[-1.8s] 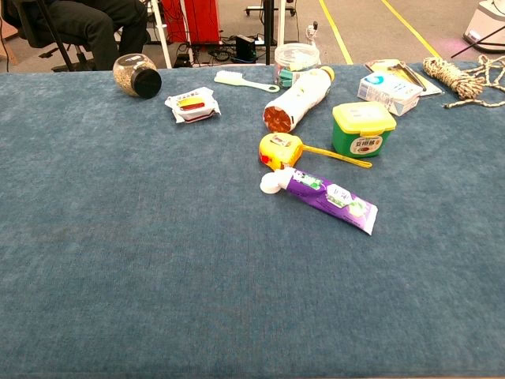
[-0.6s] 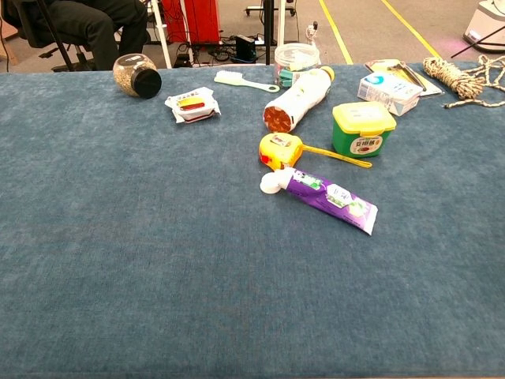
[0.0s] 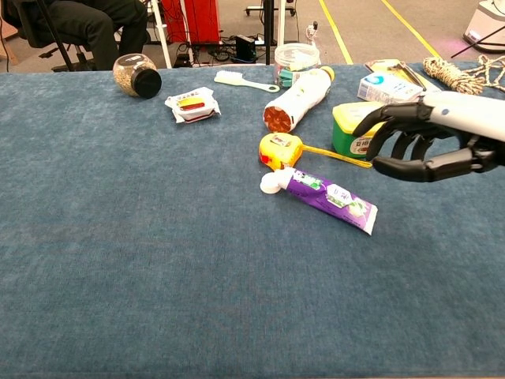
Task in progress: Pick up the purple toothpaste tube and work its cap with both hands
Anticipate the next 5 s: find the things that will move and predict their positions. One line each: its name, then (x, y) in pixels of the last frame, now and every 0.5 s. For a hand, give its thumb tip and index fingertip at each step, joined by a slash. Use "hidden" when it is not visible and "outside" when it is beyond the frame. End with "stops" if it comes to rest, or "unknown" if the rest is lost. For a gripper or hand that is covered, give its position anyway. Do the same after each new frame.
purple toothpaste tube: (323, 197) (323, 197) (323, 197) (323, 197) (320, 200) (314, 214) (313, 240) (314, 242) (314, 240) (314, 240) (315, 230)
right robot hand: (373, 162)/(354, 134) (335, 186)/(331, 157) (321, 191)/(324, 167) (308, 196)/(317, 173) (295, 200)/(308, 177) (286, 212)/(305, 198) (297, 222)/(312, 211) (307, 225)/(315, 206) (309, 237)/(314, 209) (309, 247)/(312, 215) (317, 239)/(319, 208)

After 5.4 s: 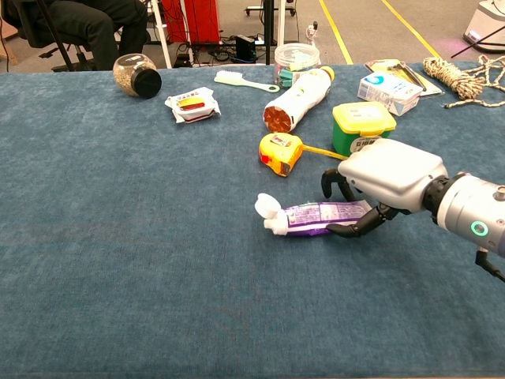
purple toothpaste tube: (316, 217) (315, 215) (319, 215) (327, 217) (324, 205) (315, 185) (305, 183) (302, 173) (308, 164) (307, 164) (302, 163)
left robot hand: outside outside outside outside outside outside outside (118, 116)/(147, 79) (169, 121)/(185, 85) (220, 114)/(222, 88) (232, 110)/(227, 92)
right robot hand: (327, 227)/(327, 197) (312, 235)/(315, 201) (312, 232)/(319, 201) (317, 234)/(323, 203) (312, 220)/(320, 191) (302, 201)/(311, 169) (291, 201)/(300, 165) (287, 193)/(298, 157) (291, 184)/(304, 147) (289, 186)/(303, 147) (284, 185)/(299, 146)

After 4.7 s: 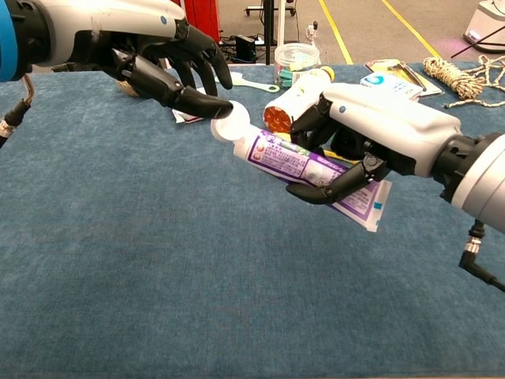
purple toothpaste tube: (304, 166) (301, 162) (304, 156) (309, 150) (305, 146) (288, 135) (273, 119) (281, 109) (292, 94) (294, 79) (297, 74)
left robot hand: (232, 107)/(230, 87) (232, 111)/(226, 95) (225, 103)/(218, 88) (228, 98)/(220, 84) (231, 57)/(229, 73) (233, 0)/(253, 61) (239, 0)/(291, 49) (238, 0)/(307, 35) (234, 0)/(307, 31) (223, 0)/(302, 27) (224, 0)/(304, 24)
right robot hand: (286, 188)/(301, 150) (282, 183)/(297, 143) (286, 174)/(302, 133) (288, 164)/(306, 125) (282, 158)/(302, 119) (264, 147)/(287, 108) (251, 131)/(278, 92) (248, 115)/(278, 78) (252, 90)/(283, 62) (255, 71)/(288, 46) (257, 65)/(289, 40)

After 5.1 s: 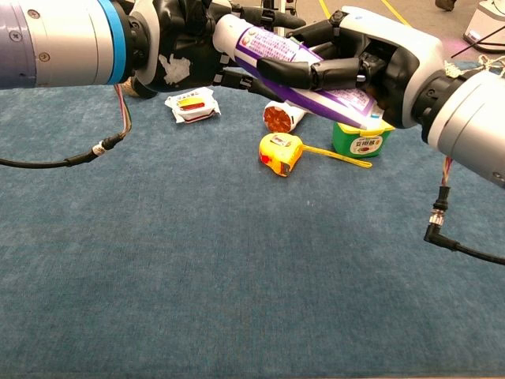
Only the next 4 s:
purple toothpaste tube: (298, 73) (300, 83) (317, 125) (343, 166) (348, 183) (290, 210) stops
left robot hand: (225, 0)/(305, 24) (213, 0)/(282, 21) (158, 0)/(189, 10) (87, 0)/(118, 0) (32, 0)/(63, 8) outside outside outside outside
right robot hand: (257, 65)/(289, 39) (264, 77)/(294, 51) (280, 122)/(305, 95) (310, 174)/(327, 146) (319, 193)/(331, 168) (309, 156)/(297, 115) (363, 131)/(350, 99) (483, 104)/(481, 87) outside

